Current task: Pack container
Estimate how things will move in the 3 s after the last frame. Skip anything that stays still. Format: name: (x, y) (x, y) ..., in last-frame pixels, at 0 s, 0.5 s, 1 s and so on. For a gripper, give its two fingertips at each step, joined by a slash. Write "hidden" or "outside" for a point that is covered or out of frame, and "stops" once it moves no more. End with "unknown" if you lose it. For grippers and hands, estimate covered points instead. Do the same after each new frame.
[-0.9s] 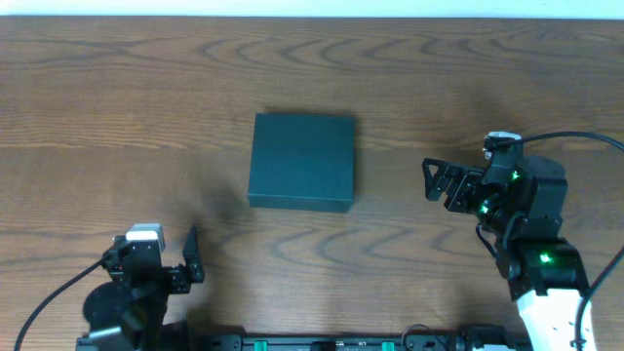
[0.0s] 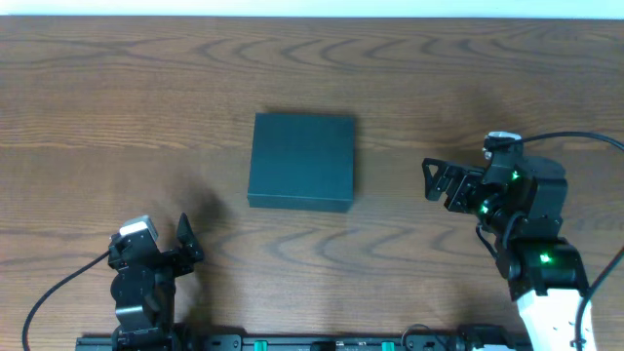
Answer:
robot's right gripper: (424, 161)/(468, 168) (426, 166)/(470, 173) (450, 215)/(506, 208) (458, 239)/(519, 235) (434, 248)/(485, 245) stops

